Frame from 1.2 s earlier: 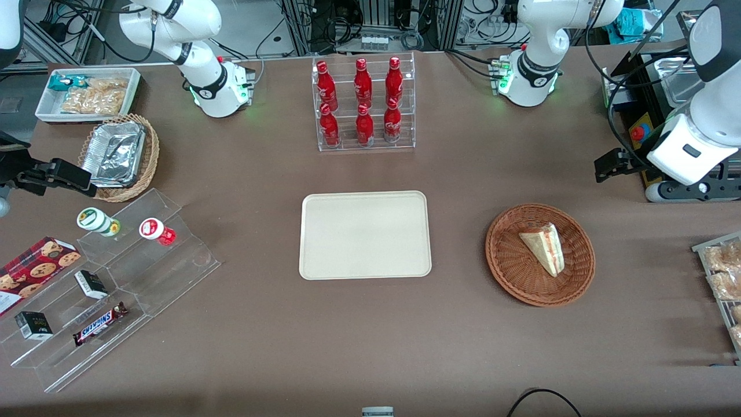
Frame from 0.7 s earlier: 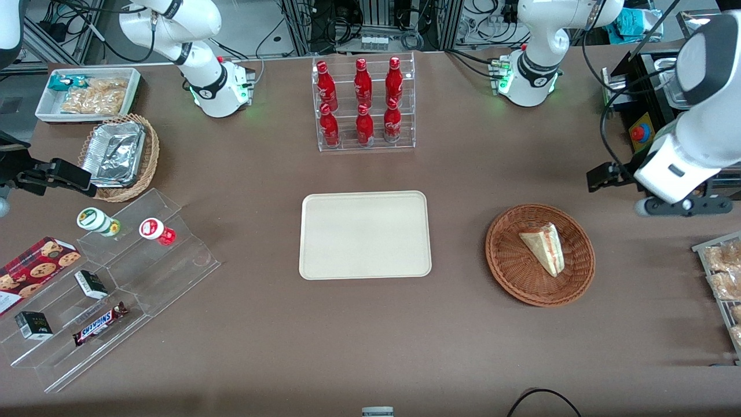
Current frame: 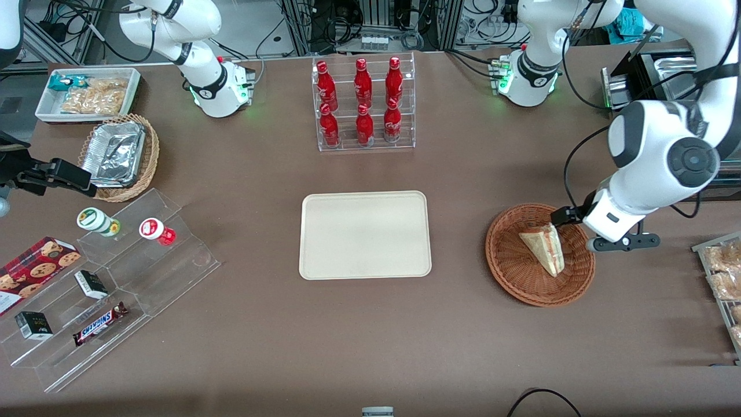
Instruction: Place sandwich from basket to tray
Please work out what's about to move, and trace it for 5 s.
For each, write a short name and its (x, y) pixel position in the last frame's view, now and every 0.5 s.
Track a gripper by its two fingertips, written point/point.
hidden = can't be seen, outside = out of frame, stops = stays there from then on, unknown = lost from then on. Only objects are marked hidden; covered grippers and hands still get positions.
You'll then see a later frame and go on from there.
wrapped triangular sandwich: (544, 247) (544, 247) (544, 247) (541, 245) (519, 246) (458, 247) (394, 235) (373, 229) stops
gripper: (558, 224)/(594, 221) (545, 240)/(574, 226) (536, 248)/(557, 230) (539, 245)/(550, 236) (521, 236)/(525, 234) (457, 236)/(462, 235) (393, 219)/(398, 219) (371, 216)/(375, 216) (366, 220)/(376, 219) (361, 217)/(393, 213) (422, 228)/(455, 216)

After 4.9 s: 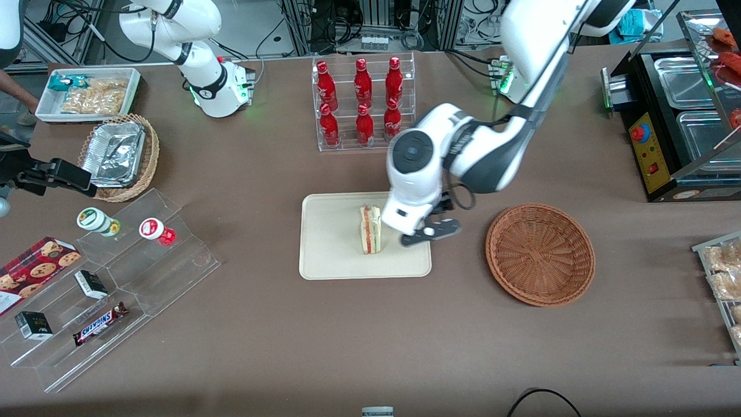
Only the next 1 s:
gripper: (402, 225)/(436, 215) (468, 221)/(503, 212) (523, 195)/(564, 191)

